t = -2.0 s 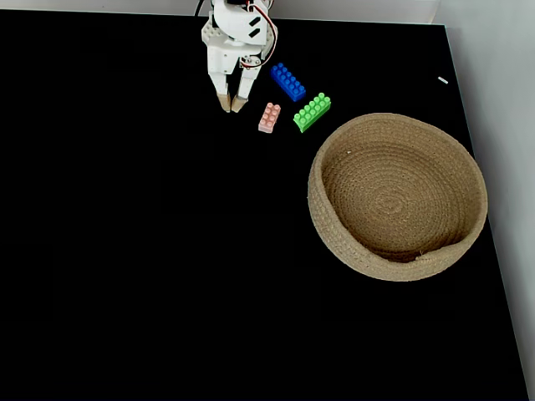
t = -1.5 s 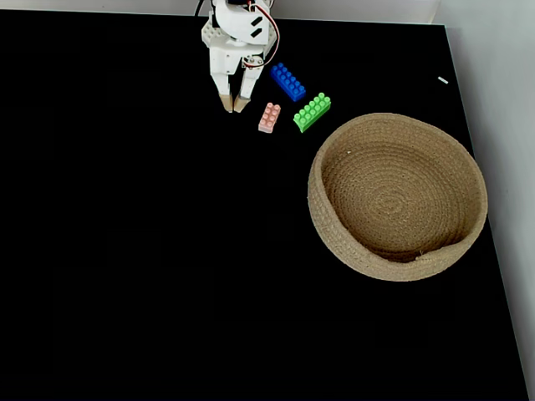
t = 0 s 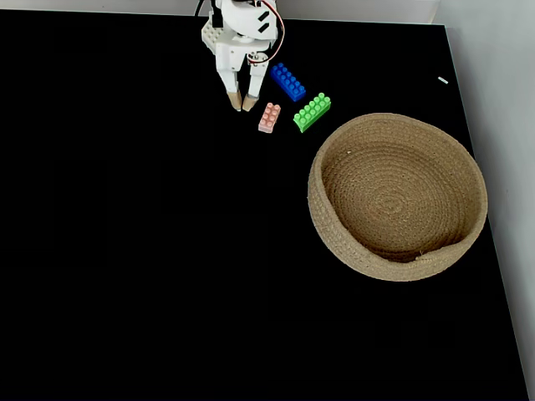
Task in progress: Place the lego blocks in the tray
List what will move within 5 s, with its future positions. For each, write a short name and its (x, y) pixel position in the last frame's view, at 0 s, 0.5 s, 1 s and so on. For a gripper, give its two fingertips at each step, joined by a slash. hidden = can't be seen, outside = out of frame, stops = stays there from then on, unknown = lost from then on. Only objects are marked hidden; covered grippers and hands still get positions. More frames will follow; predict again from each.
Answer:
green lego block: (312, 112) (312, 112) (312, 112) (312, 112) (312, 112) (309, 111) (306, 101) (335, 111) (363, 154) (373, 195) (373, 195)
white robot gripper: (239, 110)/(246, 110) (255, 98)/(280, 109) (276, 91)/(309, 107) (290, 92)/(323, 109) (294, 100)/(325, 119) (296, 109)/(318, 124) (296, 102)/(312, 115) (323, 115)/(345, 123) (343, 137)/(388, 138) (325, 139)/(393, 138) (250, 99)/(301, 113)

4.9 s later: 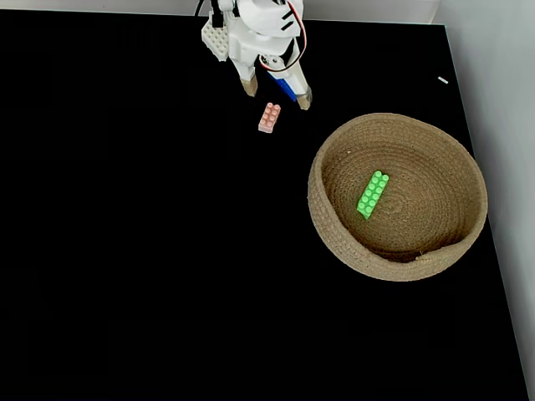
pink lego block: (269, 118) (269, 118) (265, 117) (263, 117) (292, 110) (355, 144) (357, 159) (359, 174) (360, 180) stops
white robot gripper: (252, 96)/(304, 109) (242, 111)/(286, 126) (248, 116)/(278, 128) (253, 121)/(273, 130) (280, 116)/(303, 124) (343, 152)/(369, 155) (321, 126)/(354, 120) (300, 99)/(340, 85) (285, 85)/(326, 67) (277, 94)/(316, 75) (270, 96)/(308, 79)

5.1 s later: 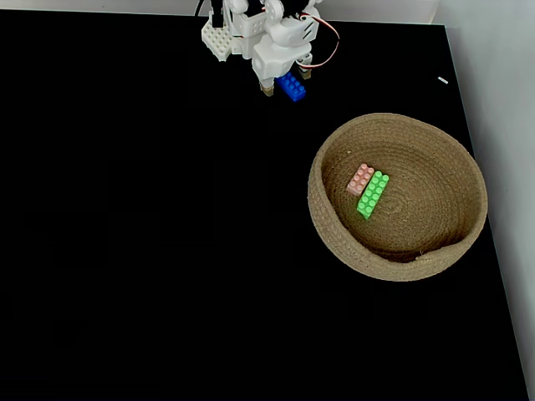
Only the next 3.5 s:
blue lego block: (288, 82) (289, 84) (289, 85) (320, 92) (362, 125) (377, 157) (378, 159) (379, 162)
white robot gripper: (269, 96)/(307, 79) (282, 100)/(304, 91) (283, 102)/(302, 96) (313, 108)/(335, 103) (354, 136)/(390, 128) (349, 155)/(394, 145) (300, 146)/(327, 141) (251, 138)/(260, 136)

